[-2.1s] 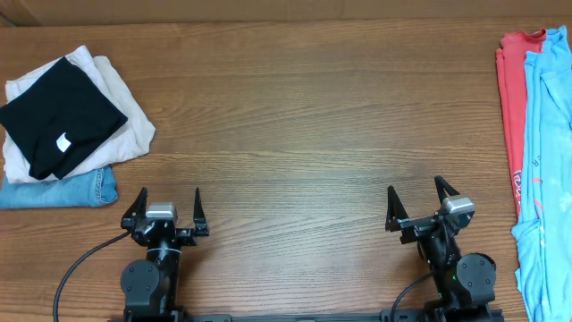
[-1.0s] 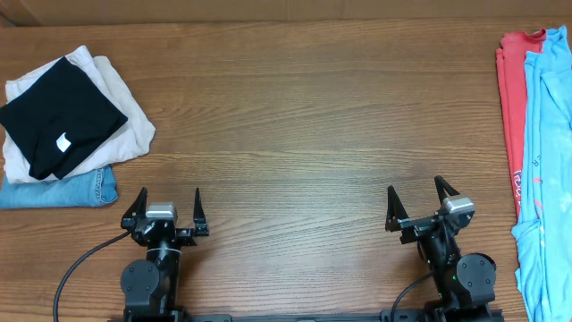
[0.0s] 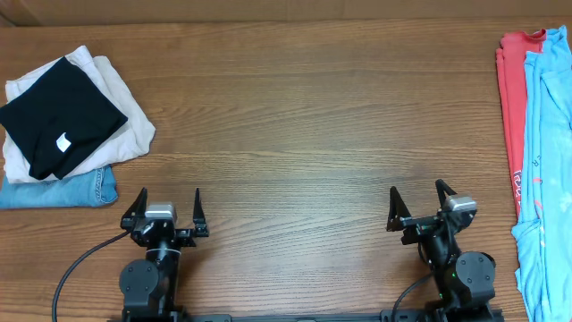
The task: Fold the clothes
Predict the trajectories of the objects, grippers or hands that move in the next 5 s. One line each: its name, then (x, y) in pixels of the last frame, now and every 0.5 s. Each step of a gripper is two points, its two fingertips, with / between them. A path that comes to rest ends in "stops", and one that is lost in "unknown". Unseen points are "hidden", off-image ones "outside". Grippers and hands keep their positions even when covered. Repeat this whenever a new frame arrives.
light blue t-shirt: (548, 174) (548, 174) (548, 174) (548, 174) (548, 174) (548, 174) (548, 174) (548, 174) (547, 172) (516, 158) (450, 146)
robot's left gripper: (147, 190)/(196, 190) (132, 180)/(186, 180) (141, 184)/(192, 184) stops
robot's right gripper: (394, 189)/(437, 183) (419, 171)/(469, 175) (424, 154)/(473, 167) (528, 199)/(551, 236) (523, 227)/(536, 259) (530, 225)/(539, 248) (529, 225)/(538, 248) (529, 235)/(533, 248) (526, 236)/(526, 236) (483, 156)/(483, 156) (351, 140)/(351, 140)

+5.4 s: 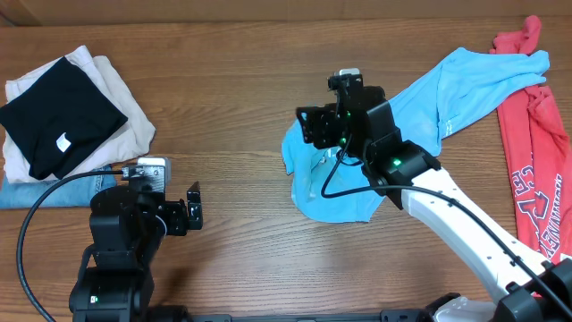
light blue t-shirt: (398, 137) (398, 137) (398, 137) (398, 137) (398, 137) (398, 137) (343, 102) (312, 87) (303, 85) stops
robot's left gripper: (146, 184)/(196, 185) (176, 164)/(221, 169) (263, 177)/(297, 190) (288, 169)/(300, 173) (288, 170)/(300, 174) (295, 173)/(295, 173) (237, 91)/(237, 91) (189, 80)/(229, 72) (303, 99)/(340, 110) (311, 84)/(342, 102) (310, 94)/(338, 112)
robot's right gripper: (300, 111)/(327, 108) (393, 131)/(438, 143) (430, 149)/(474, 170) (430, 149)/(474, 170) (430, 149)/(474, 170) (430, 149)/(474, 170) (430, 149)/(474, 170) (430, 149)/(474, 170) (430, 150)/(474, 171) (426, 151)/(469, 172) (425, 151)/(468, 172)

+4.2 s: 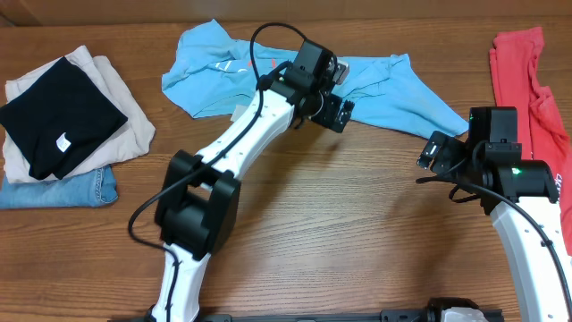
light blue t-shirt: (299, 84) (299, 84) (299, 84) (299, 84) (299, 84) (299, 84) (298, 86) (297, 90) (281, 105) (292, 113) (292, 116)
robot's left gripper: (312, 99)/(347, 115) (311, 84)/(341, 101) (316, 93)/(342, 110) (325, 90)/(341, 102) (327, 91)/(339, 100) (328, 93)/(338, 100) (329, 106)/(329, 106) (293, 98)/(293, 99) (224, 143)/(224, 143) (172, 135)/(172, 135) (162, 132)/(162, 132)
robot's right gripper: (427, 151)/(471, 172) (425, 151)/(468, 172) (425, 151)/(468, 172) (425, 151)/(468, 172) (425, 151)/(468, 172) (425, 151)/(468, 172) (425, 151)/(468, 172) (423, 152)/(466, 172) (407, 157)/(447, 175) (407, 136)/(445, 154) (411, 167)/(450, 186)

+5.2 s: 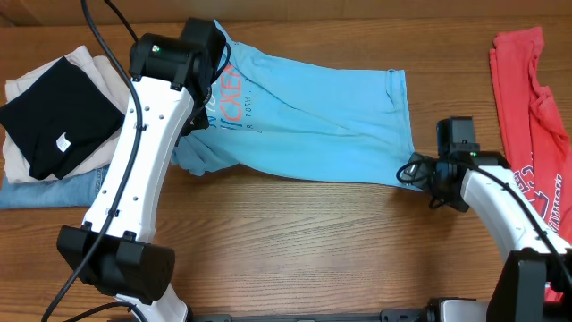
robot's right gripper: (409, 177)/(448, 196) (402, 178)/(438, 196) (411, 207)/(414, 209) (418, 142)/(446, 155) (407, 170)/(427, 180) (404, 169)/(418, 176) (399, 170)/(411, 176) (397, 171)/(407, 176) (398, 166)/(409, 171) (399, 168)/(410, 173) (401, 166)/(404, 167)

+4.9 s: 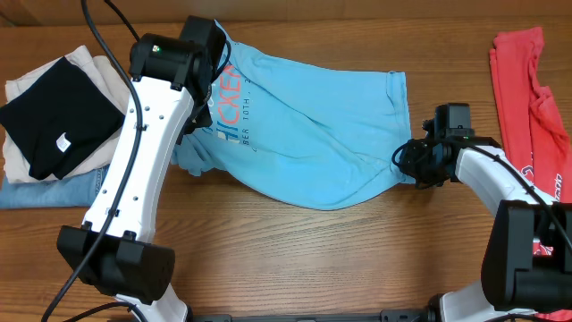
light blue t-shirt: (290, 126) (290, 126) (283, 113) (269, 183) (295, 243) (302, 131) (295, 46) (300, 84) (302, 119) (295, 143) (296, 151)
robot's left gripper: (167, 129)/(167, 129) (167, 129)/(167, 129) (159, 127)/(159, 127) (73, 166)/(74, 166) (71, 124)/(71, 124) outside (119, 31)/(119, 31) (193, 141)/(193, 141) (182, 184)/(182, 184) (171, 217)/(171, 217) (165, 227)/(165, 227)
robot's right gripper: (400, 165)/(405, 168) (403, 174)/(403, 174) (450, 112)/(451, 112) (543, 137)/(544, 137) (556, 93)/(556, 93) (493, 14)/(493, 14) (530, 46)/(531, 46) (469, 144)/(469, 144) (481, 178)/(481, 178) (489, 194)/(490, 195) (497, 206)/(497, 206)

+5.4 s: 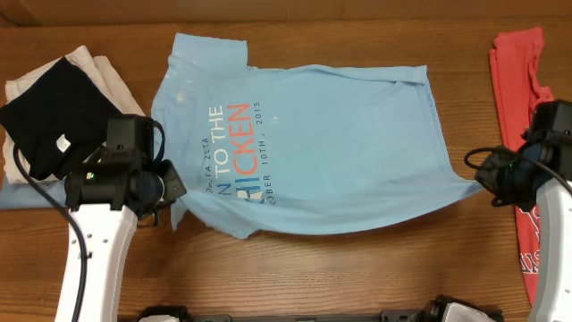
light blue t-shirt: (296, 145) (292, 137) (290, 134) (290, 132) stops
robot's left gripper: (164, 195)/(165, 194) (163, 181)/(163, 181) (154, 179)/(154, 178) (156, 176)/(156, 176) (157, 172)/(157, 172) (154, 161)/(158, 158) (153, 154)/(158, 150) (153, 154)/(158, 150) (153, 159)/(166, 150) (161, 171)/(179, 160) (171, 164)/(190, 153)
robot's right gripper: (490, 184)/(490, 184) (471, 165)/(472, 165) (463, 150)/(464, 150) (458, 136)/(458, 136) (459, 134)/(459, 134) (456, 131)/(456, 131) (451, 130)/(451, 130) (452, 130)/(452, 131) (448, 128)/(458, 135) (443, 137)/(458, 147) (438, 156)/(453, 166)

